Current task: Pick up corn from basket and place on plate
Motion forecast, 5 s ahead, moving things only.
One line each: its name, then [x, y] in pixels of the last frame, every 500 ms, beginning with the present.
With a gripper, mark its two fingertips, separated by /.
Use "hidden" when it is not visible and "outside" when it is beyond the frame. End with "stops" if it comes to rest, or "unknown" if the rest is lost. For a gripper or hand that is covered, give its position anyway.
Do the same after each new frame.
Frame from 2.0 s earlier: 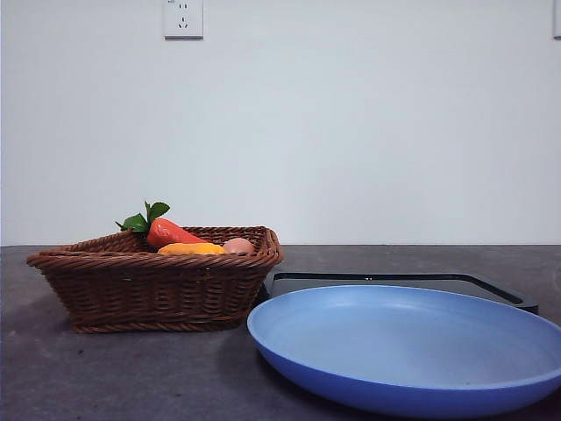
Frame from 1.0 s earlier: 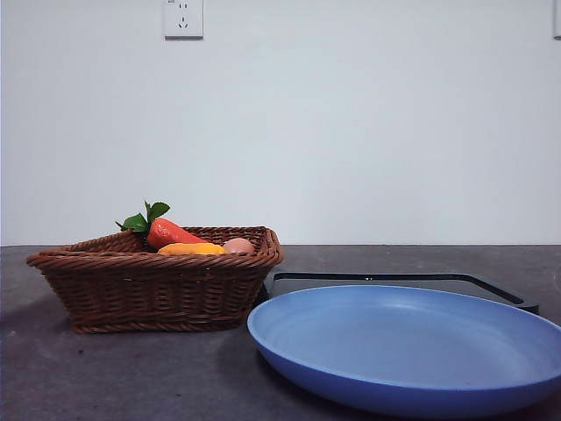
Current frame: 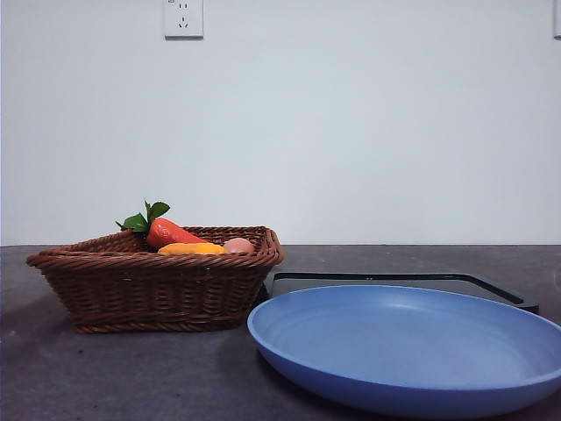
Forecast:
blue plate: [408, 348] [408, 348] [409, 349] [431, 331] [490, 243] [498, 187] [498, 186] [496, 185] [496, 185] [415, 200] [400, 199]
orange-yellow corn cob: [193, 259] [193, 259] [193, 259] [193, 259] [193, 259] [195, 258] [196, 258] [185, 256] [180, 249] [267, 120] [367, 177]
left gripper: outside outside outside outside [70, 156]/[125, 115] [149, 221]/[206, 203] [163, 257]/[222, 250] [161, 262]/[220, 260] [158, 252]/[208, 254] [239, 128]/[298, 120] [330, 185]/[401, 179]
right gripper: outside [500, 215]/[543, 238] [484, 320]/[519, 327] [496, 336]/[506, 342] outside outside outside outside outside [503, 191]/[511, 199] [488, 197]/[496, 204]

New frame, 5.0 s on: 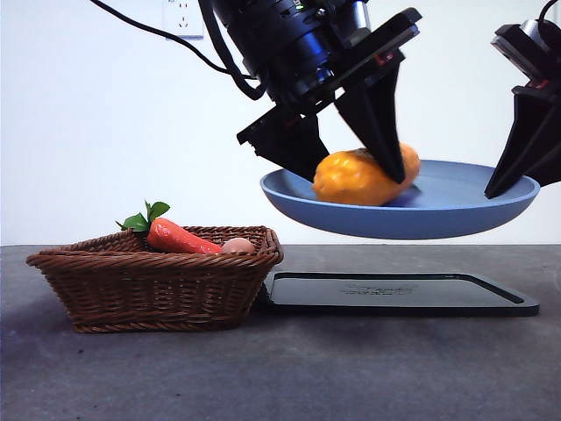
blue plate: [400, 198] [409, 209] [402, 236] [395, 265] [394, 275] stops
orange-yellow corn cob: [366, 176] [387, 194] [401, 227] [402, 258] [400, 268] stops
left gripper: [330, 187]/[401, 182] [337, 137]/[404, 109] [336, 101]/[402, 58] [335, 90]/[401, 45] [334, 91]/[400, 46] [315, 100]/[372, 62] [292, 109]/[317, 94] [294, 106]/[301, 102] [272, 113]/[278, 110] outside outside
right gripper: [488, 196]/[496, 203] [493, 208]/[501, 215] [480, 233]/[489, 239] [466, 260]/[481, 267] [484, 221]/[510, 232] outside outside outside outside [553, 10]/[558, 9] outside

